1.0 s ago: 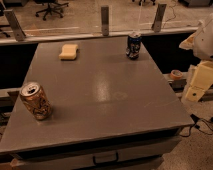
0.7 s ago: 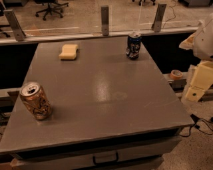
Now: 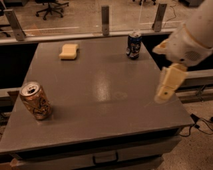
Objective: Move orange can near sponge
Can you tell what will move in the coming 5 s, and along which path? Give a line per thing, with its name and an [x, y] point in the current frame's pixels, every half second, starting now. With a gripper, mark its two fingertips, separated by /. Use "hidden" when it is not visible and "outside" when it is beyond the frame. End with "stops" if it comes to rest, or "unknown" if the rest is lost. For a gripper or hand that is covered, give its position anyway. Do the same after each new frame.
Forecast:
orange soda can: [36, 101] [36, 101] [36, 101] [36, 101] [36, 101] [36, 101] [36, 101] [39, 96] [54, 82] [58, 79] [58, 77]
robot gripper with yellow fingers: [159, 101]/[154, 50] [115, 104]/[110, 53] [98, 105]/[94, 53] [90, 106]/[87, 55] [74, 114]/[72, 65] [55, 121]/[55, 76] [36, 126]/[37, 90] [33, 114]/[38, 90] [48, 96]/[53, 76] [51, 92]/[57, 73] [52, 90]/[58, 72]

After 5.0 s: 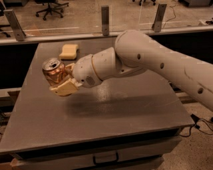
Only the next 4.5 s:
orange soda can: [58, 77] [70, 64] [82, 51] [85, 48] [83, 49] [81, 50] [77, 51] stops
robot gripper with yellow fingers: [52, 90]/[58, 72] [64, 75]/[70, 60] [76, 60]/[81, 47] [78, 55]/[83, 45] [76, 56]/[82, 46] [73, 58]/[79, 47] [67, 61]/[75, 45] [76, 62]/[94, 38] [86, 62]/[113, 31] [98, 60]/[124, 14]

